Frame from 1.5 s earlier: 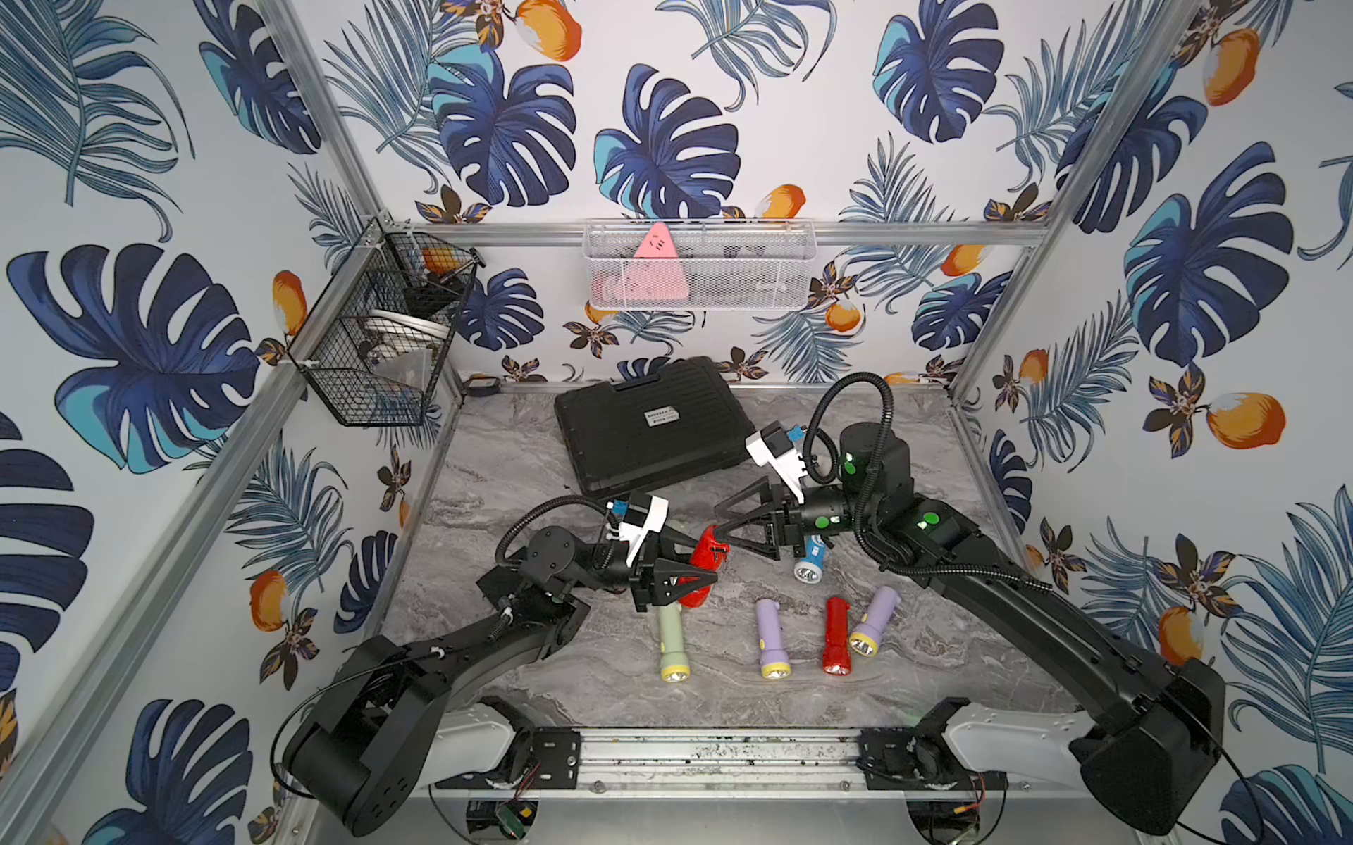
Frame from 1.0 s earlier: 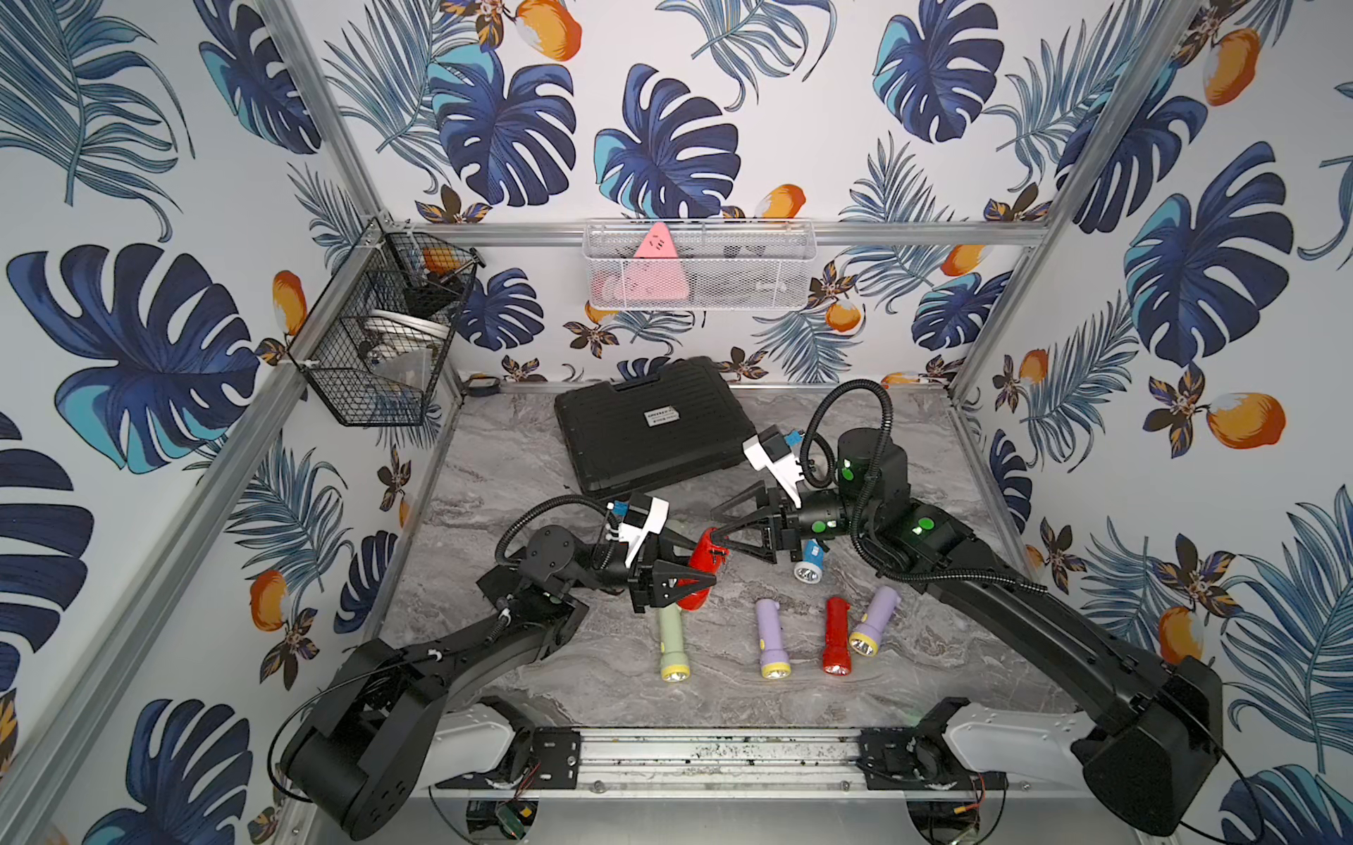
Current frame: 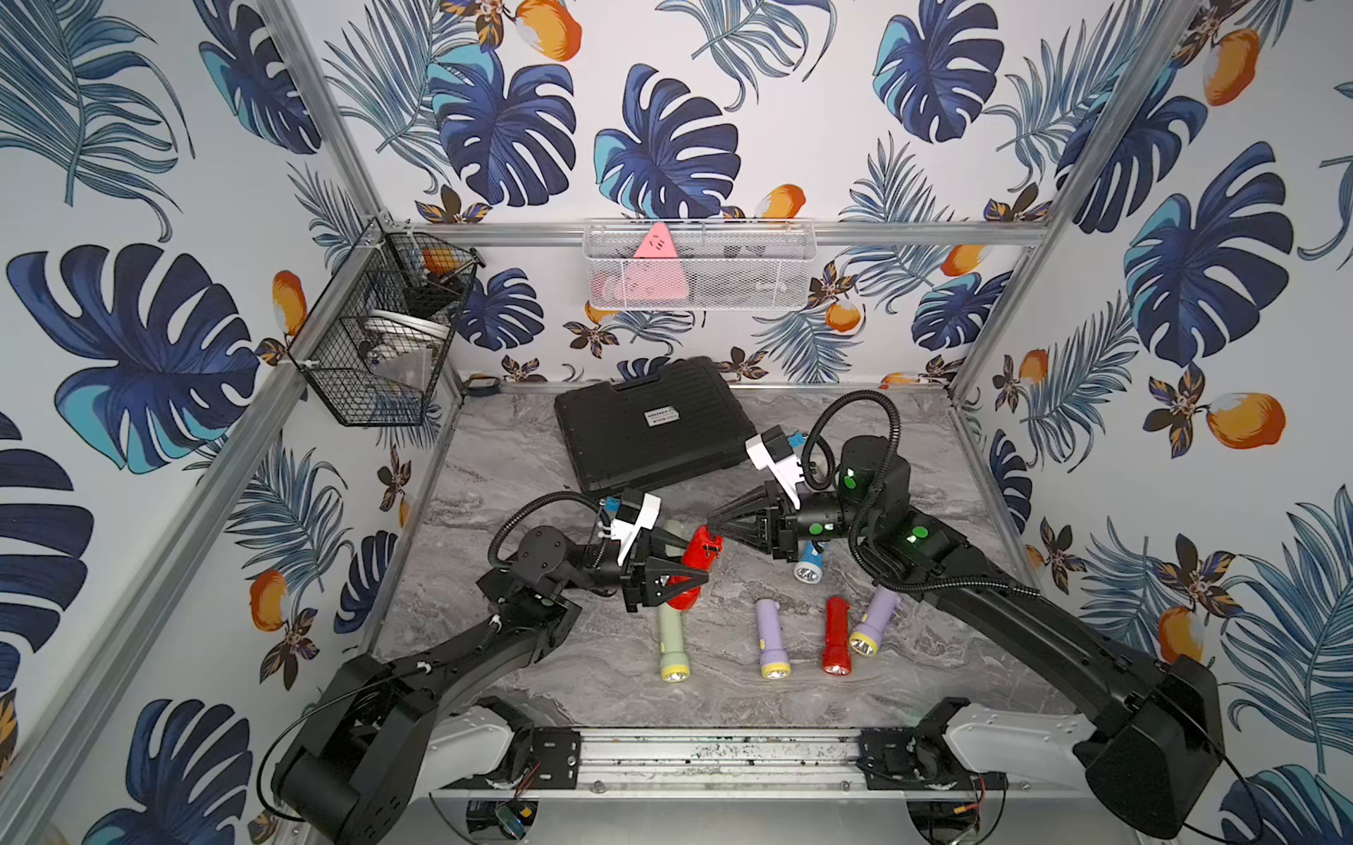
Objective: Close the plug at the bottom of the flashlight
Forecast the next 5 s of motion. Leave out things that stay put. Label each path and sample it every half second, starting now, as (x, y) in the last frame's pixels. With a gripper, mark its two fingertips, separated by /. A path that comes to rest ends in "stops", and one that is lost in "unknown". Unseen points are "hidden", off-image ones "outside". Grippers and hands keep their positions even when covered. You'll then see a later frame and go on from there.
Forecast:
robot's right gripper: (708, 529)/(708, 523) (703, 522)/(703, 519) (721, 508)/(729, 490) (719, 527)/(725, 494) (709, 528)/(713, 496) (706, 525)/(707, 501) (703, 518)/(703, 507) (702, 521)/(702, 517) (701, 518)/(701, 517) (702, 503)/(703, 496) (713, 481)/(730, 460)

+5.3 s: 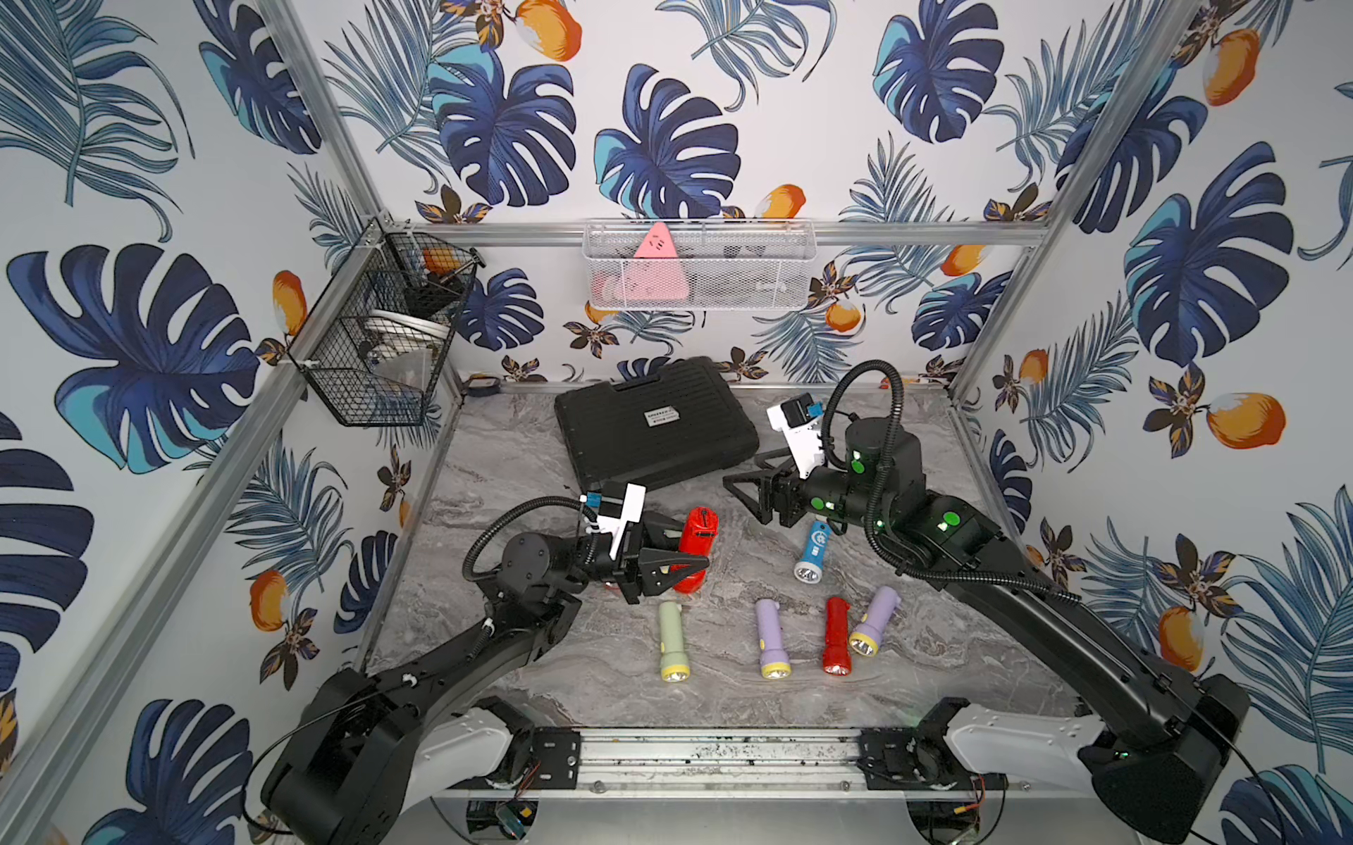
red flashlight: (696, 551) (717, 534) (719, 532) (729, 548) stops
robot's left gripper: (709, 537)/(707, 561) (721, 522)/(735, 537) (713, 526)/(733, 532) (721, 538)/(740, 543) (722, 548)/(741, 552) (714, 543)/(743, 550) (755, 512)/(786, 525) (796, 540)/(827, 558) (807, 538)/(835, 561) stops
robot's right gripper: (725, 480)/(754, 460) (800, 485)/(853, 489) (839, 489)/(889, 506) (842, 491)/(893, 508) (842, 493)/(892, 509) (851, 488)/(901, 506) (859, 499)/(907, 525) (883, 507)/(930, 540) stops

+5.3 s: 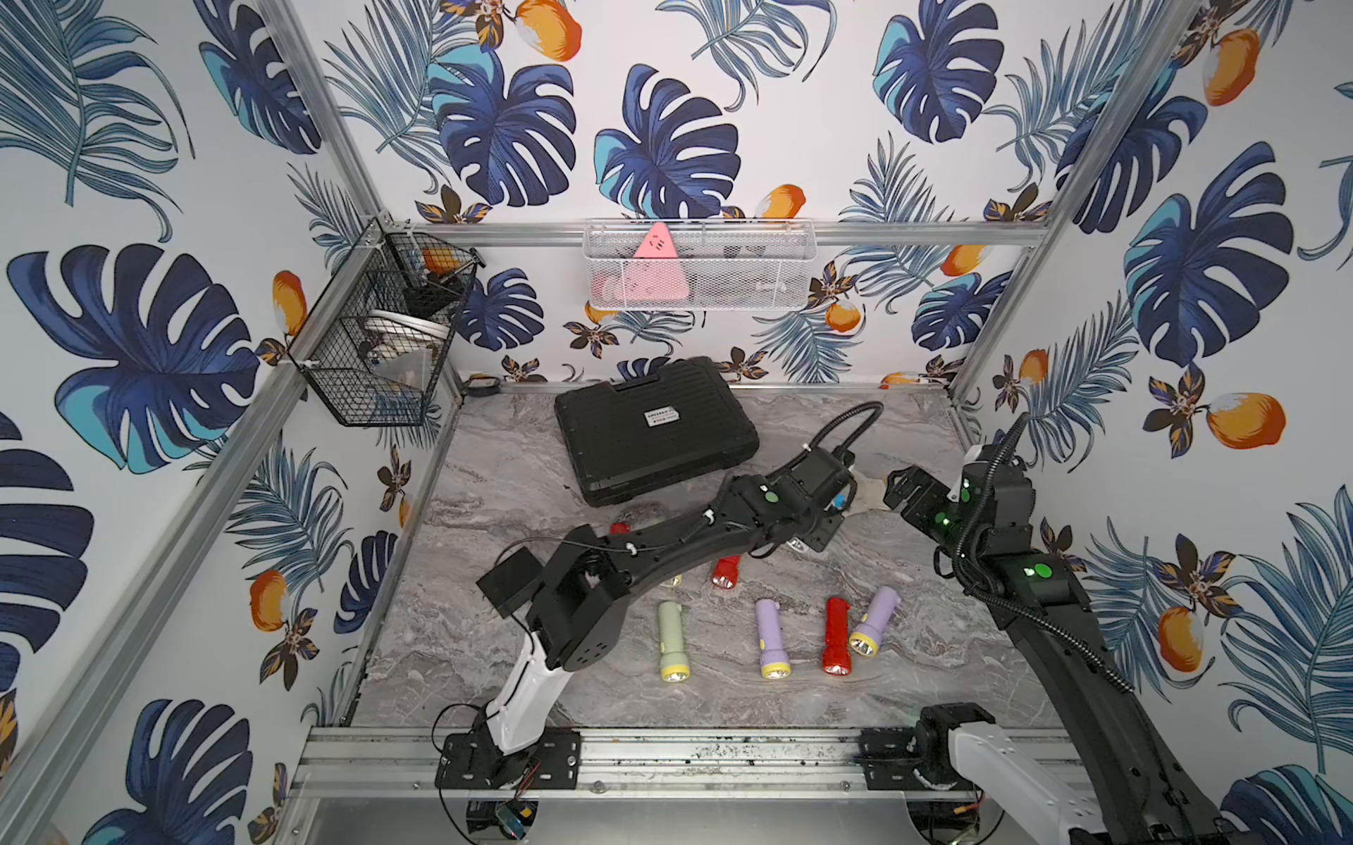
blue flashlight: (822, 520) (774, 527) (725, 534) (726, 551) (727, 568) (731, 573) stops
robot's left gripper: (810, 510)/(828, 521) (759, 501)/(777, 512) (731, 521)/(746, 534) (727, 534)/(735, 549) (738, 556)/(740, 576) (743, 563)/(743, 583) stops
robot's right gripper: (893, 475)/(939, 508) (857, 443)/(898, 466) (798, 458)/(832, 463) (765, 501)/(785, 487) (755, 532)/(764, 509) (753, 542)/(756, 519) (747, 539)/(748, 523) (748, 541)/(749, 526) (740, 545)/(739, 533) (738, 544)/(738, 534) (745, 545)/(748, 528)

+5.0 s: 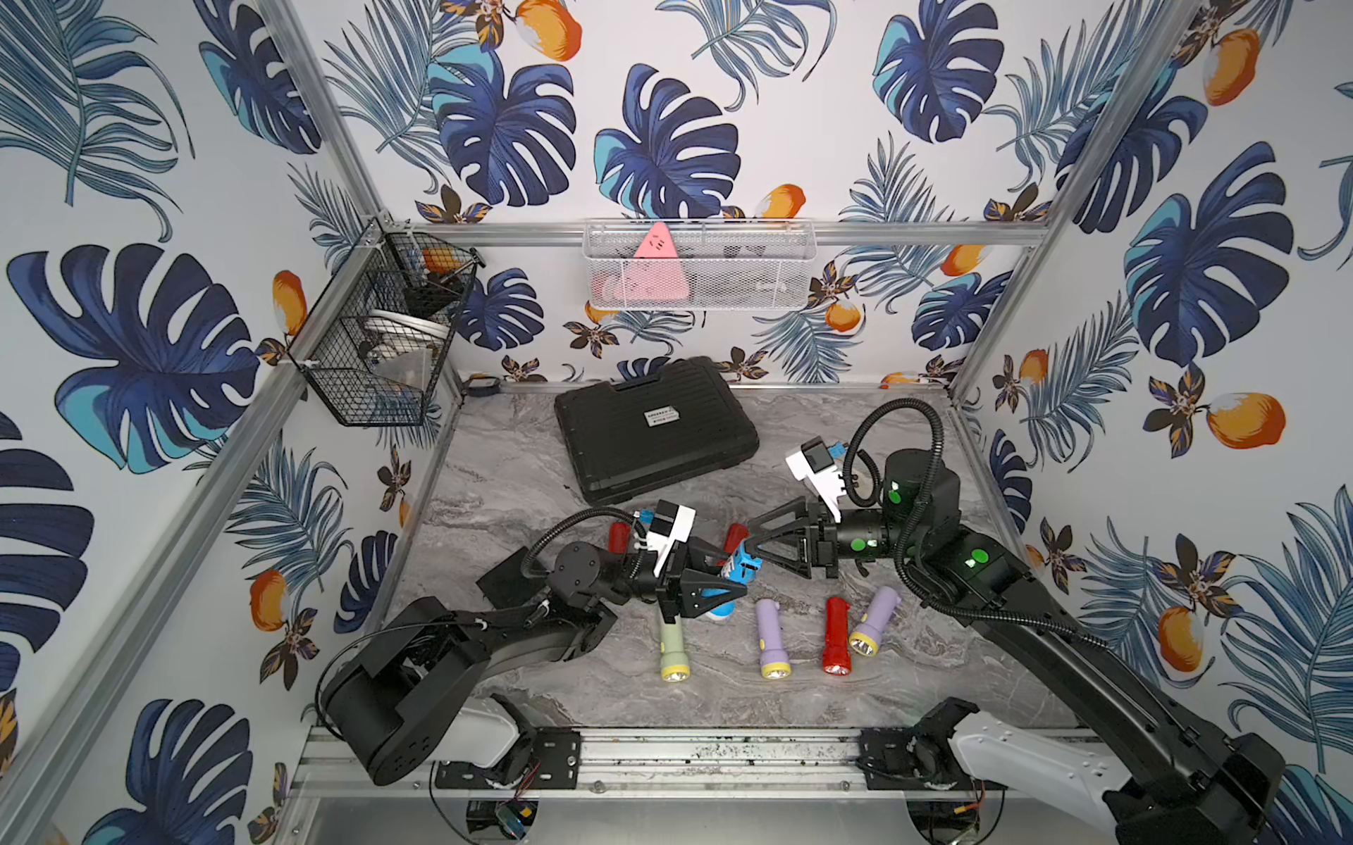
blue flashlight: (731, 581) (731, 581) (731, 581) (731, 584) (730, 584) (729, 581) (727, 572) (751, 562) (774, 558) (791, 555) (796, 548)
robot's left gripper: (748, 568)/(745, 589) (749, 569)/(746, 590) (749, 570)/(747, 591) (748, 574)/(744, 595) (747, 572)/(743, 593) (743, 569)/(741, 589) (740, 561)/(738, 583) (758, 540)/(767, 559) (778, 551)/(796, 562) (788, 547)/(807, 554) (786, 541)/(805, 546)
robot's right gripper: (745, 545)/(748, 528) (749, 554)/(750, 538) (748, 555)/(748, 543) (746, 550)/(746, 545) (743, 545)/(743, 541) (742, 537)/(742, 533) (754, 514)/(759, 507) (795, 506)/(834, 503) (852, 497)/(903, 515) stops

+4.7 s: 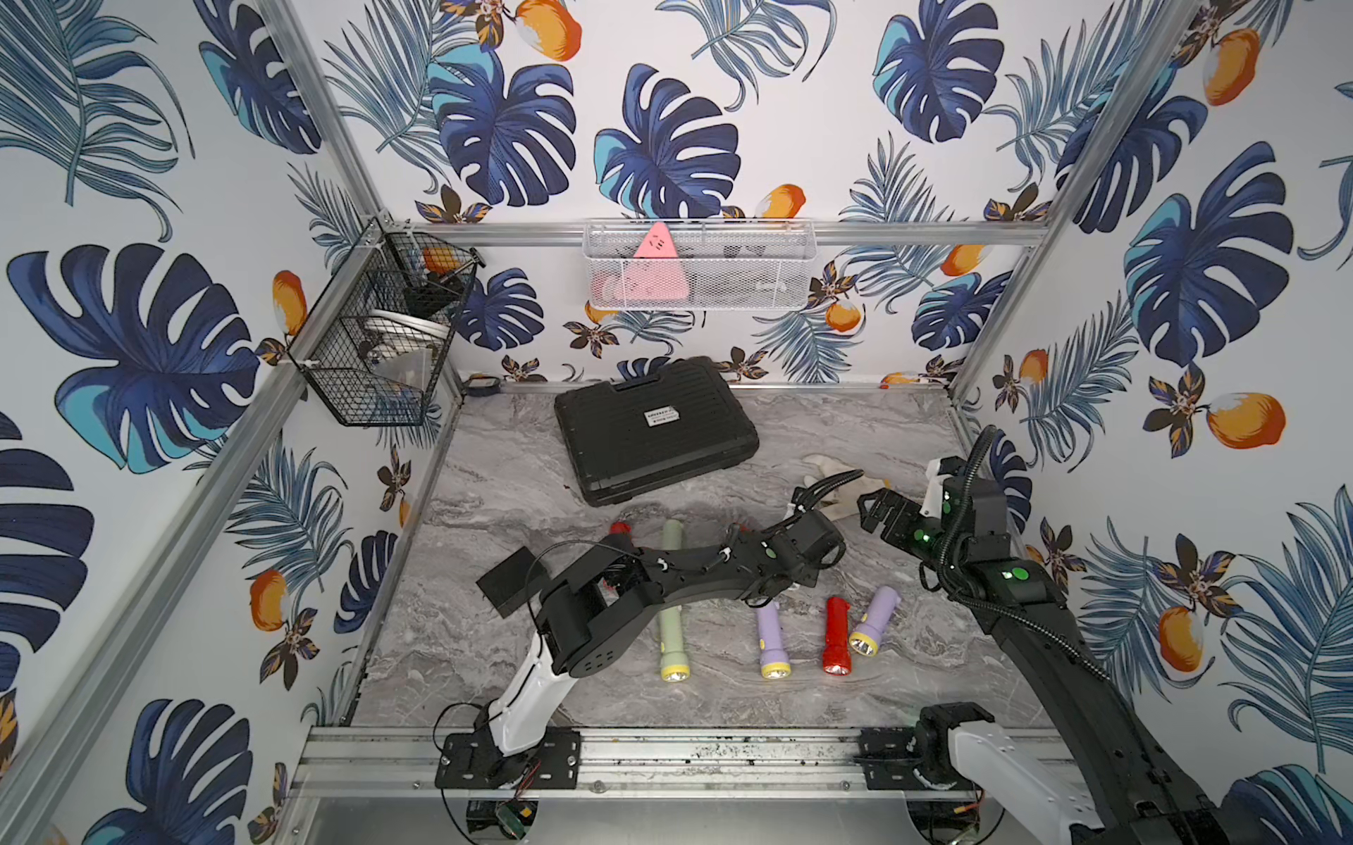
pale green flashlight: (672, 642) (672, 642) (672, 642) (672, 642) (672, 642) (672, 642) (672, 642) (672, 642) (671, 642) (665, 643) (685, 587)
robot's left gripper: (787, 546)/(806, 552) (785, 540)/(803, 543) (779, 537)/(812, 543) (770, 500)/(807, 507) (674, 514)/(712, 522) (627, 580)/(666, 591) (641, 618)/(681, 629) (651, 625)/(687, 635) (658, 633)/(682, 640) (652, 638)/(673, 646) (689, 572)/(710, 583)
robot's right gripper: (861, 499)/(907, 522) (858, 500)/(902, 524) (857, 499)/(901, 523) (866, 488)/(910, 511) (833, 501)/(872, 525) (804, 512)/(844, 531) (806, 515)/(847, 534) (807, 519)/(849, 539) (807, 523)/(849, 543) (805, 525)/(847, 545) (805, 505)/(847, 522)

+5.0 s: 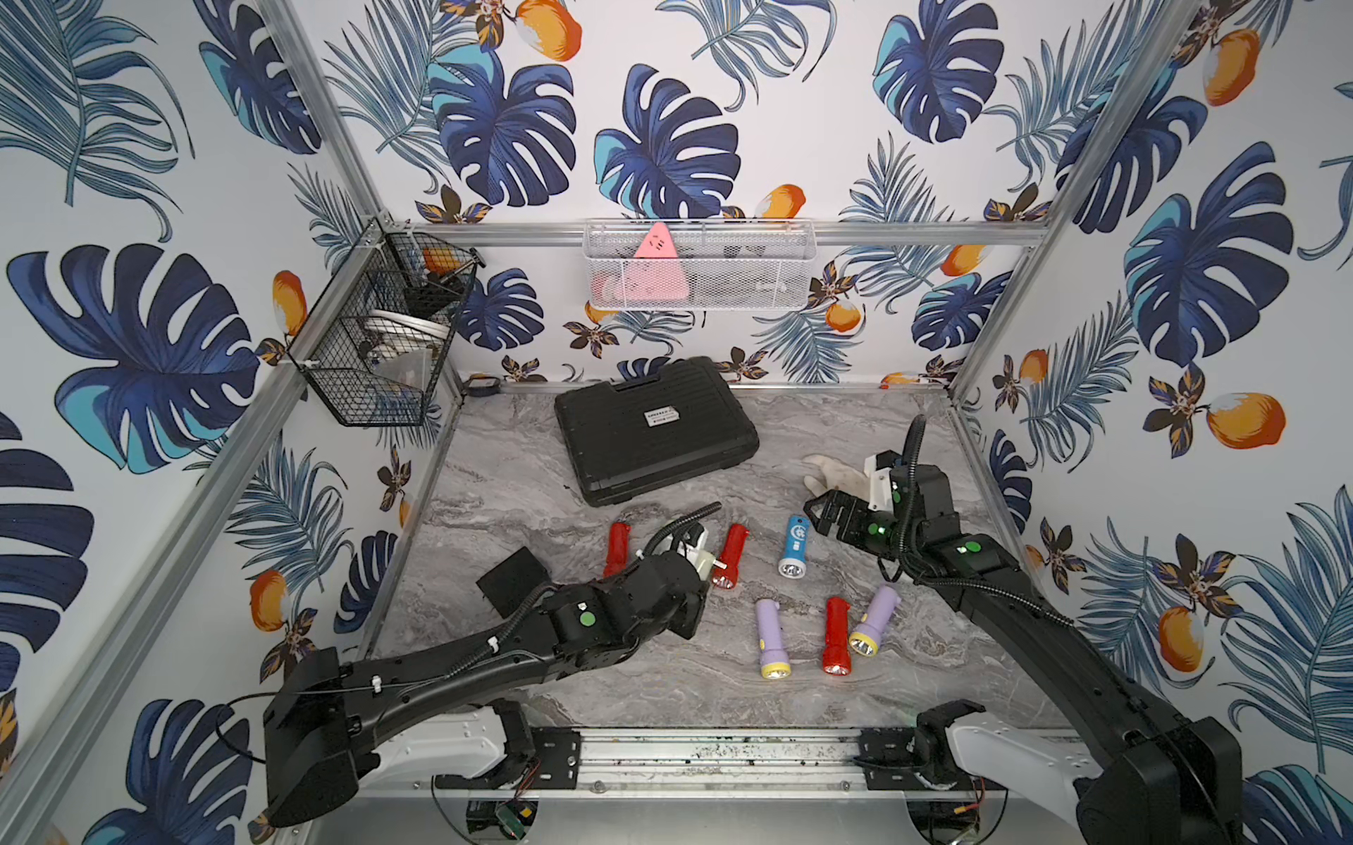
pale green flashlight: (683, 589) (715, 552) (727, 565) (725, 588) (725, 585) (723, 587) (723, 587) (717, 590) (715, 590) (714, 583) (712, 577)
robot's left gripper: (686, 576)/(707, 587) (724, 535)/(741, 551) (739, 546)/(747, 567) (743, 575)/(743, 600) (741, 568)/(740, 593) (741, 570)/(740, 594) (741, 572)/(740, 596) (734, 574)/(734, 598) (730, 574)/(730, 599) (731, 567)/(731, 592) (724, 551)/(729, 577)
robot's right gripper: (806, 506)/(848, 523) (797, 483)/(833, 490) (792, 498)/(804, 482) (750, 553)/(746, 523) (746, 565)/(741, 542) (744, 561)/(741, 541) (739, 560)/(736, 546) (735, 556)/(734, 548) (731, 549)/(731, 547) (730, 527)/(730, 527) (740, 497)/(753, 490)

